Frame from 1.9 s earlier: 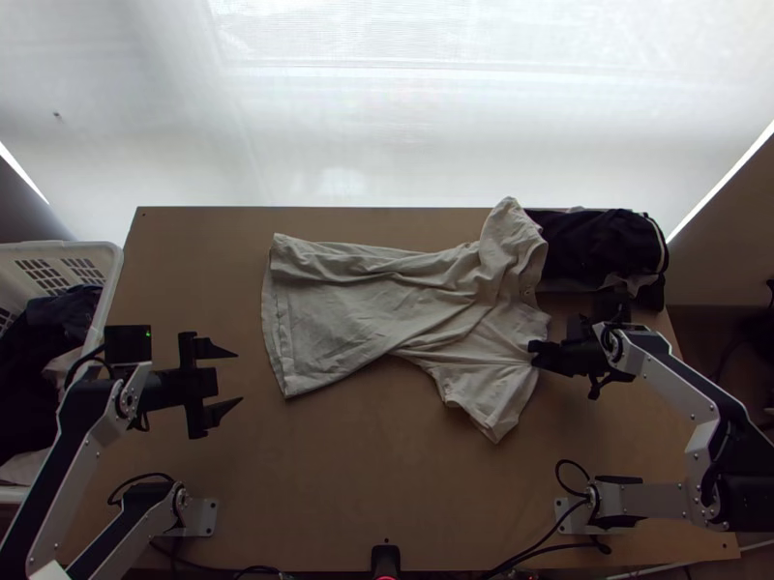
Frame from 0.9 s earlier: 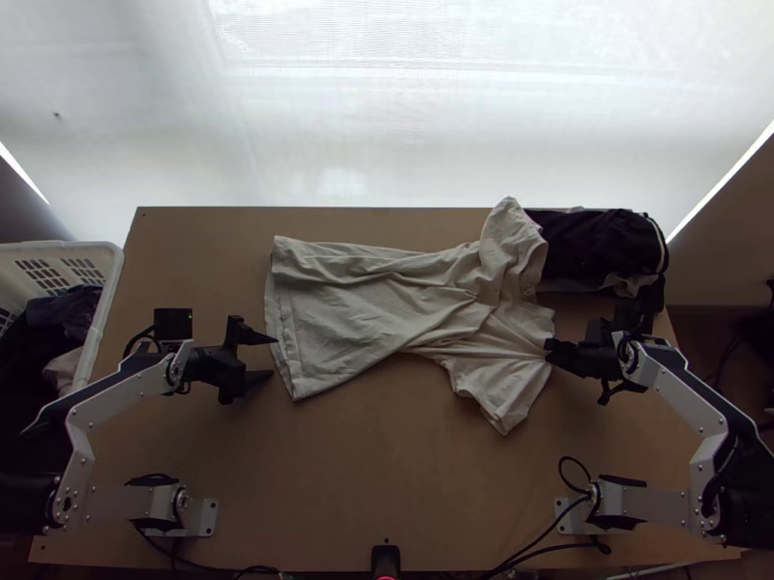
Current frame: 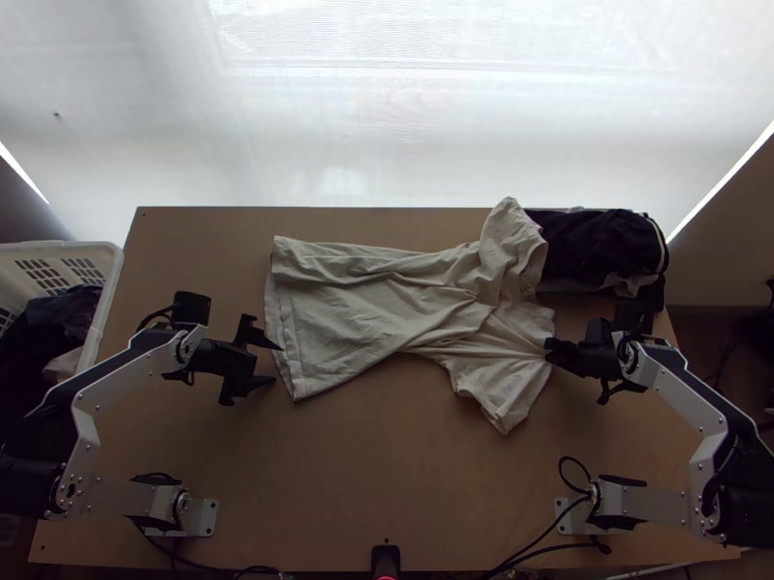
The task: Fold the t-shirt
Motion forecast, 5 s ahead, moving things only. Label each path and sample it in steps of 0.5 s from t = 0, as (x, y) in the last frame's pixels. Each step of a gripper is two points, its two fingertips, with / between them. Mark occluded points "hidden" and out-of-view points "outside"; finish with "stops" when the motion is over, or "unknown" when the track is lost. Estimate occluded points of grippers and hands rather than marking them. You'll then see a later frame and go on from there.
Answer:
beige t-shirt: (417, 311) (417, 311) (417, 311) (420, 308) (425, 297) (429, 283) (433, 268) (423, 213) (438, 198) (451, 292) (464, 387)
robot's left gripper: (283, 361)/(274, 391) (288, 362)/(281, 386) (283, 350)/(277, 372) (279, 349)/(279, 349) (242, 298)/(242, 298) (185, 237)/(185, 237) (134, 181)/(134, 181) (131, 113)/(131, 113) (218, 141)/(218, 141) (163, 169)/(163, 169) (154, 287)/(154, 287)
robot's right gripper: (547, 358)/(547, 358) (547, 358)/(547, 358) (546, 358)/(546, 358) (546, 358)/(546, 358) (591, 293)/(591, 293) (675, 220)/(675, 220) (743, 183)/(743, 183) (718, 90)/(718, 90) (633, 50)/(633, 51) (716, 88)/(717, 88) outside

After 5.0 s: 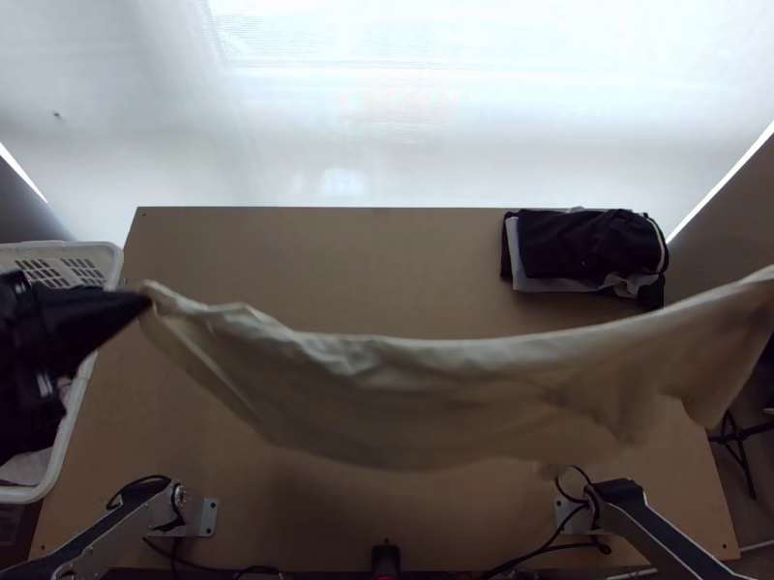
beige t-shirt: (464, 387) (417, 437) (406, 387) (402, 335) (405, 344) stops
robot's left gripper: (154, 287)/(154, 287) (218, 357)/(218, 357) (232, 287)/(232, 287) (245, 244)/(245, 244) (241, 246)/(250, 245) (230, 272)/(250, 276) (230, 358)/(248, 370) (222, 365)/(241, 377) (219, 368)/(239, 379) (217, 369)/(238, 380) (215, 375)/(236, 385)
robot's right gripper: outside (640, 310)/(641, 310) (560, 237)/(560, 237) (531, 186)/(531, 186) (509, 180)/(530, 182) (546, 227)/(583, 241) (549, 343)/(582, 361) (553, 374)/(571, 383) (547, 368)/(564, 376) (542, 366)/(551, 370) (547, 367)/(548, 368)

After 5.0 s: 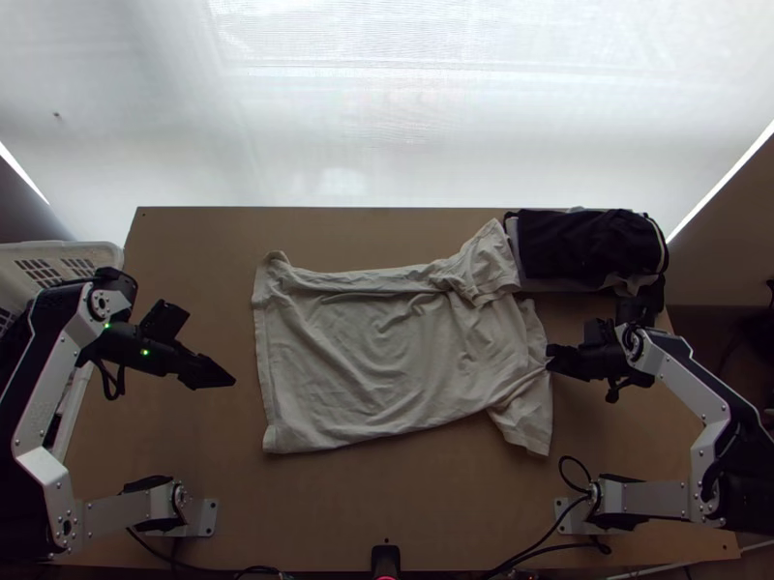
beige t-shirt: (406, 348) (406, 348) (407, 348) (408, 348) (408, 348) (408, 348) (408, 348) (409, 348) (411, 346) (418, 326) (411, 307)
robot's left gripper: (215, 375)/(236, 385) (231, 437)/(251, 445) (247, 452)/(266, 468) (260, 429)/(280, 444) (260, 440)/(276, 455) (265, 444)/(279, 457) (258, 445)/(273, 460) (270, 441)/(284, 456) (275, 431)/(275, 431) (235, 361)/(235, 361) (210, 325)/(210, 325)
robot's right gripper: (547, 367)/(548, 368) (552, 368)/(552, 368) (554, 366)/(554, 366) (556, 366)/(556, 366) (558, 365)/(558, 365) (558, 367)/(558, 367) (560, 367)/(560, 367) (561, 367)/(561, 367) (568, 358)/(568, 358) (591, 338)/(591, 338) (612, 284)/(612, 284)

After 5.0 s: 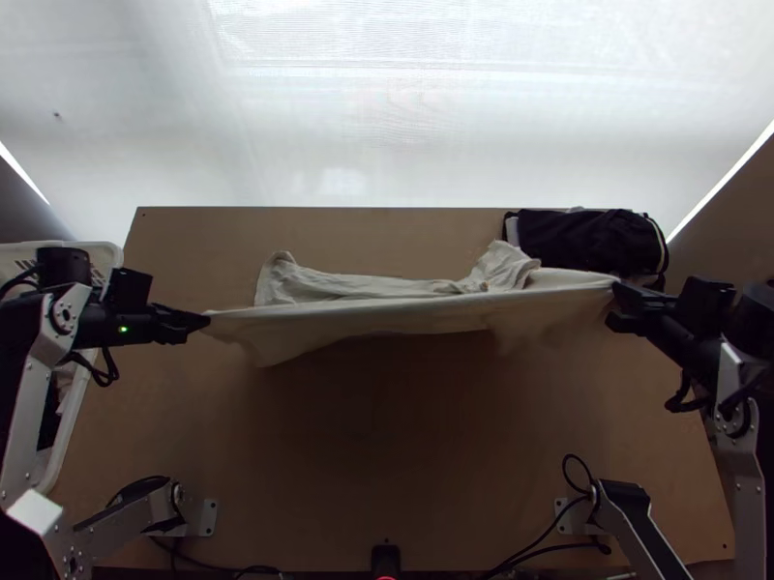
beige t-shirt: (411, 307) (460, 319) (469, 373) (456, 411) (451, 429) (473, 383) (460, 418) (416, 423) (399, 399) (423, 333) (447, 268)
robot's left gripper: (210, 325)/(210, 325) (234, 319)/(234, 319) (245, 399)/(245, 399) (208, 456)/(208, 456) (194, 437)/(194, 437) (177, 373)/(177, 373) (157, 438)/(157, 438) (220, 374)/(220, 374) (271, 294)/(271, 294) (263, 229)/(263, 229) (215, 143)/(215, 143)
robot's right gripper: (612, 284)/(612, 284) (653, 242)/(653, 242) (639, 272)/(639, 272) (638, 338)/(638, 337) (685, 295)/(685, 295) (767, 261)/(767, 261) (757, 331)/(757, 331) (604, 317)/(604, 317) (510, 278)/(510, 278) (531, 185)/(531, 185) (630, 75)/(630, 75)

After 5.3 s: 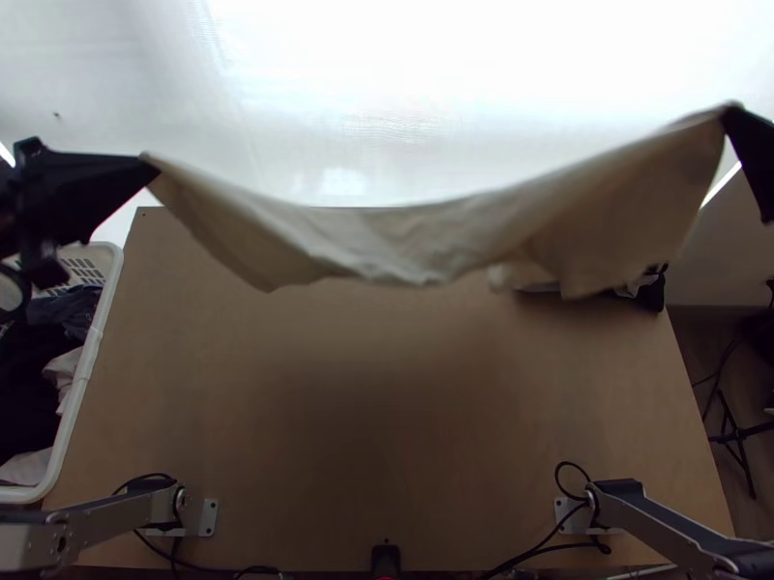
beige t-shirt: (462, 228) (431, 282) (400, 335) (388, 357) stops
robot's left gripper: (169, 163)/(169, 163) (140, 234)/(140, 234) (230, 249)/(230, 249) (263, 247)/(263, 247) (274, 242)/(274, 242) (263, 234)/(263, 234) (239, 243)/(258, 242) (215, 302)/(232, 309) (218, 382)/(234, 399) (215, 413)/(231, 431) (211, 407)/(228, 425)
robot's right gripper: (721, 102)/(721, 102) (764, 168)/(764, 168) (555, 233)/(555, 233) (525, 226)/(525, 226) (506, 215)/(506, 215) (502, 209)/(503, 209) (508, 198)/(538, 211) (548, 304)/(582, 323) (517, 406)/(551, 415) (513, 416)/(544, 422) (509, 409)/(533, 414)

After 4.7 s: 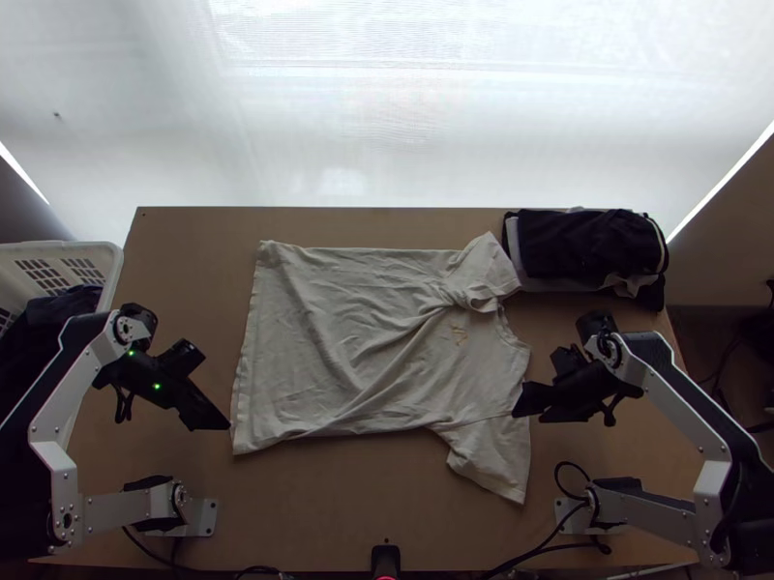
beige t-shirt: (386, 353) (386, 353) (386, 353) (386, 353) (387, 352) (388, 352) (396, 326) (441, 299) (455, 384) (451, 462) (418, 400)
robot's left gripper: (213, 412)/(230, 430) (210, 404)/(227, 422) (207, 400)/(225, 417) (218, 433)/(238, 447) (234, 445)/(251, 458) (253, 437)/(255, 439) (238, 393)/(238, 393) (181, 291)/(181, 291) (147, 321)/(147, 321) (173, 395)/(173, 395) (245, 332)/(245, 332)
robot's right gripper: (510, 415)/(539, 421) (509, 404)/(532, 410) (513, 409)/(516, 409) (514, 402)/(515, 402) (516, 401)/(517, 401) (518, 401)/(518, 401) (532, 374)/(532, 374) (623, 251)/(624, 251) outside (765, 336)/(765, 335) (570, 263)/(571, 263)

